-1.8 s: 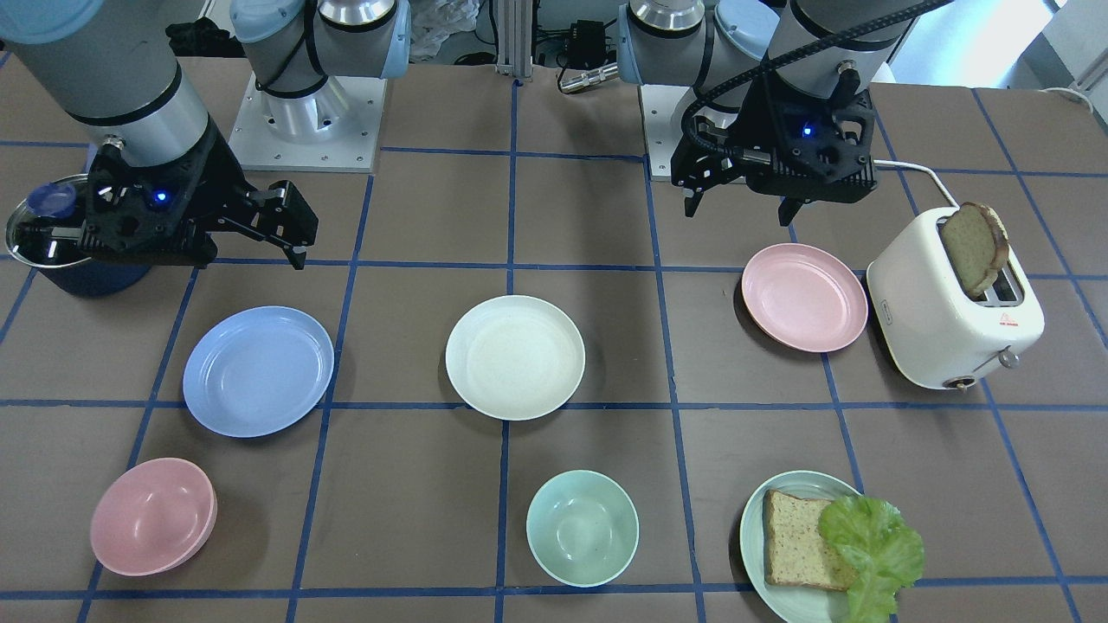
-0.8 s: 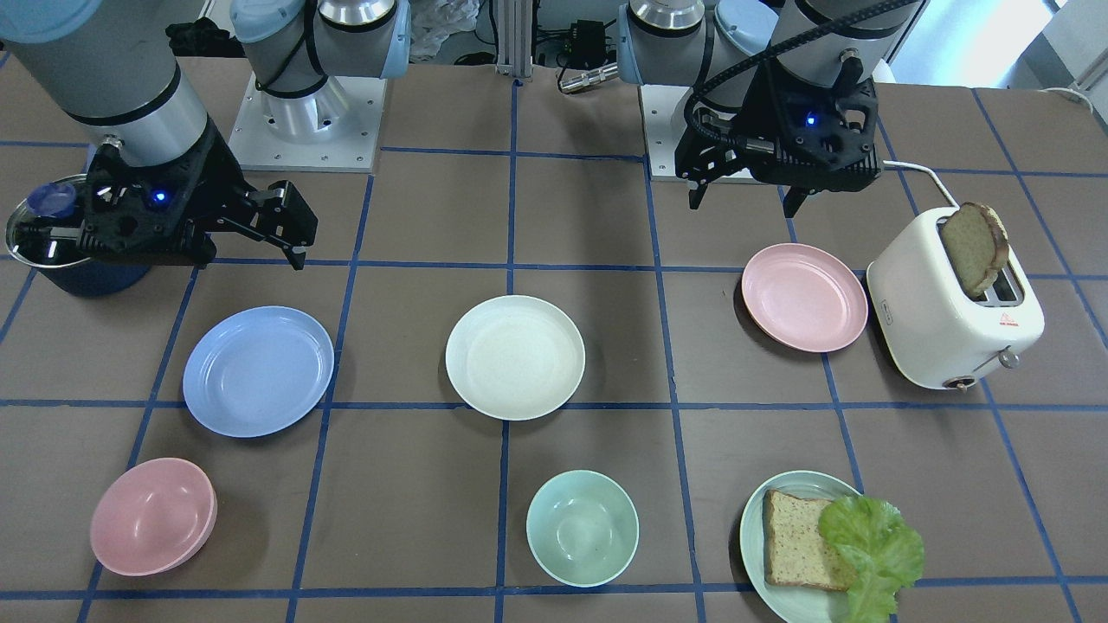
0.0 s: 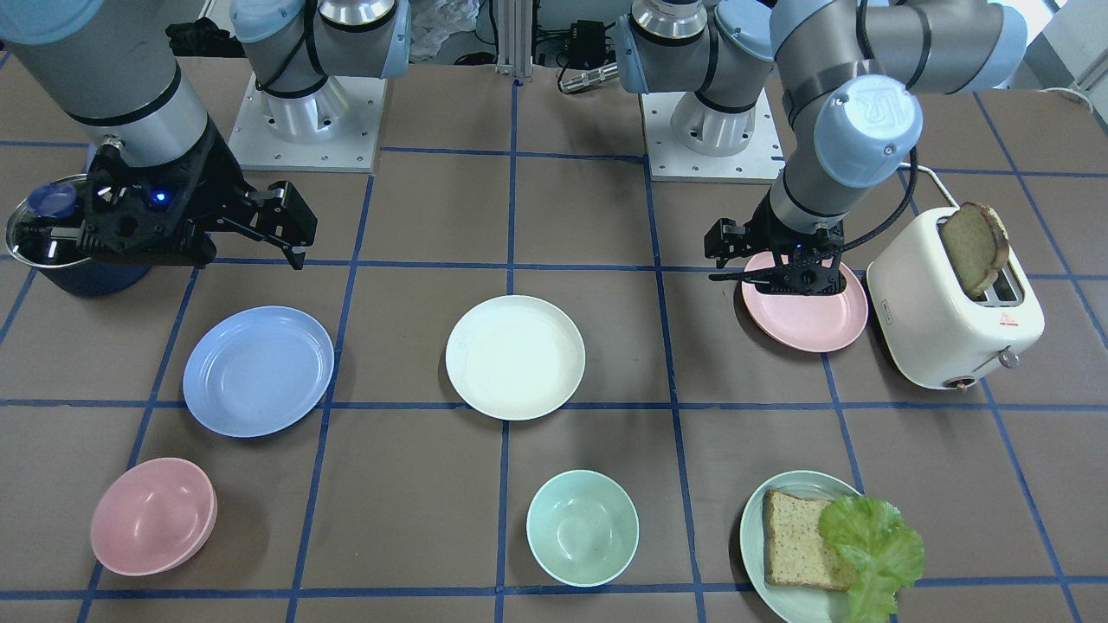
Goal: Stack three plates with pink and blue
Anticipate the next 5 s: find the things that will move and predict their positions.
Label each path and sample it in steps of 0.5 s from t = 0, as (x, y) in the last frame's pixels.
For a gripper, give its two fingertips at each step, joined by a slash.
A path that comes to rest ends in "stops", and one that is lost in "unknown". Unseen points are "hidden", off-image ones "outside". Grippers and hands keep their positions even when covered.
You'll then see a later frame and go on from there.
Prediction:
pink plate: (803, 296) (802, 296) (801, 296) (788, 302) (739, 329) (690, 355) (637, 363) (579, 350) (521, 337) (516, 352) (516, 353)
robot's left gripper: (788, 262)/(721, 262) (763, 283)/(708, 284) (757, 288)/(716, 288) (739, 292)/(736, 292) (726, 308)/(723, 308) (661, 339)/(658, 339) (540, 354)/(537, 354) (477, 328)/(474, 328) (459, 318)/(456, 318) (467, 330)/(439, 325) (509, 335)/(443, 326)
robot's right gripper: (299, 263)/(211, 262) (299, 264)/(211, 263) (287, 301)/(206, 297) (232, 336)/(161, 331) (213, 347)/(144, 347) (216, 355)/(149, 356) (218, 359)/(154, 361) (224, 367)/(163, 368) (227, 366)/(168, 367) (225, 368)/(183, 367) (218, 369)/(208, 369)

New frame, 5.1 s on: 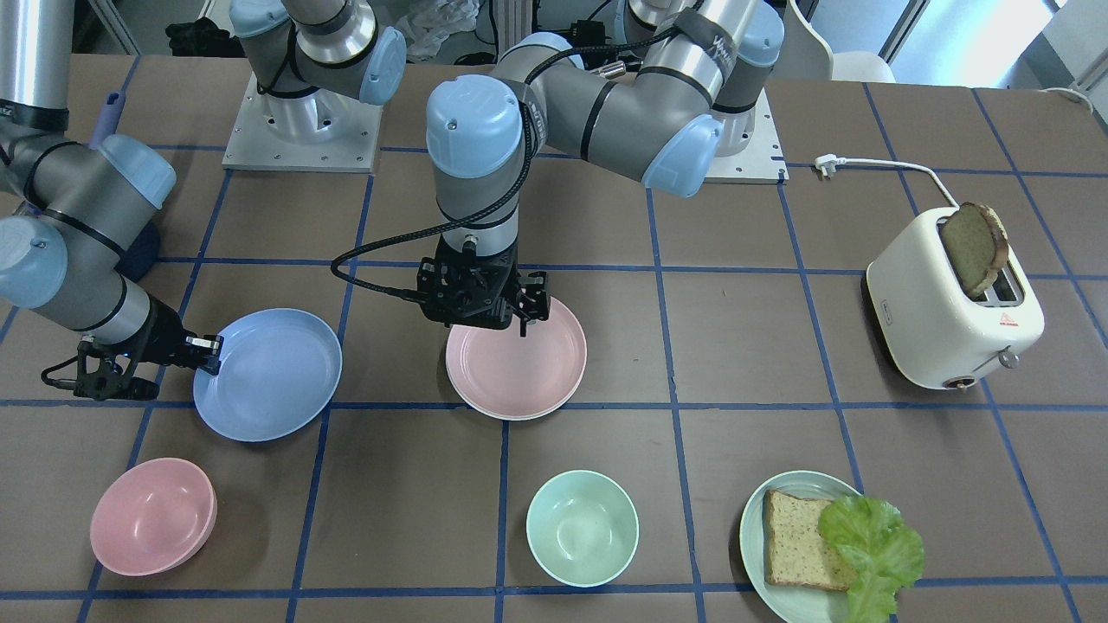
blue plate: (267, 374) (276, 365) (286, 356) (321, 345) (377, 337) (426, 343) (474, 349) (504, 354) stops
robot's left gripper: (524, 332)/(455, 324) (622, 289)/(546, 286) (690, 214)/(609, 212) (725, 198)/(645, 197) (743, 193)/(660, 192) (763, 193)/(680, 196) stops
robot's right gripper: (218, 368)/(210, 368) (213, 350)/(206, 350) (216, 339)/(213, 339) (254, 325)/(250, 325) (325, 319)/(321, 319) (412, 324)/(409, 324) (441, 324)/(438, 324) (445, 331)/(442, 331) (453, 346)/(413, 344) (391, 352)/(325, 349) (298, 331)/(218, 333)

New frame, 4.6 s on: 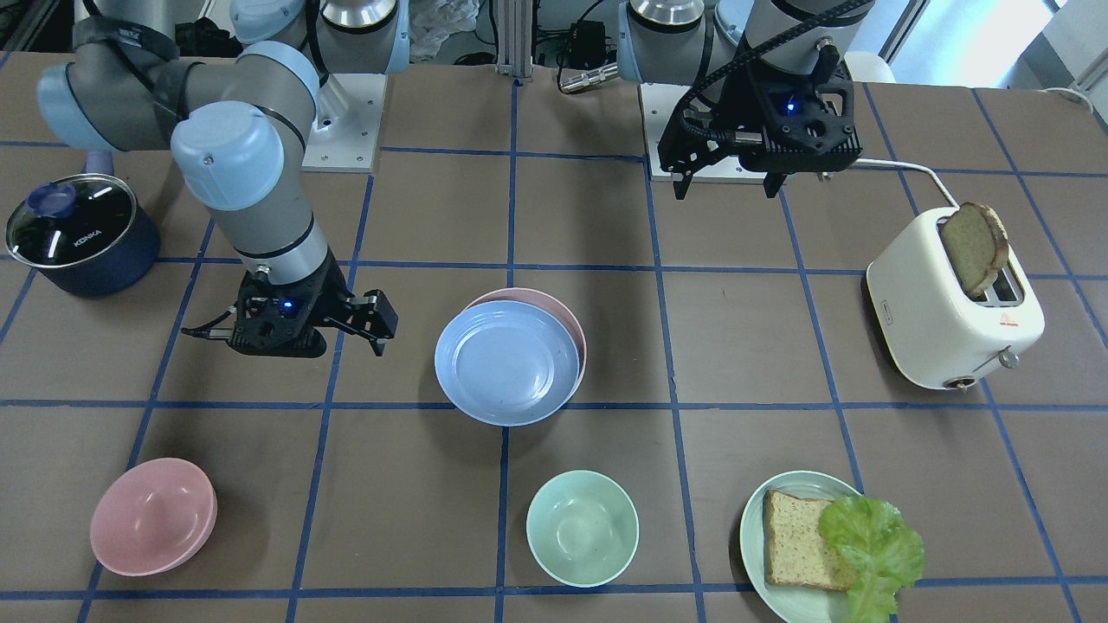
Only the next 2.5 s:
robot's right gripper: (380, 350)/(312, 348) (292, 327)/(210, 329) (285, 254)/(199, 257) (294, 254)/(203, 254) (317, 261)/(227, 262) (299, 263)/(209, 263)

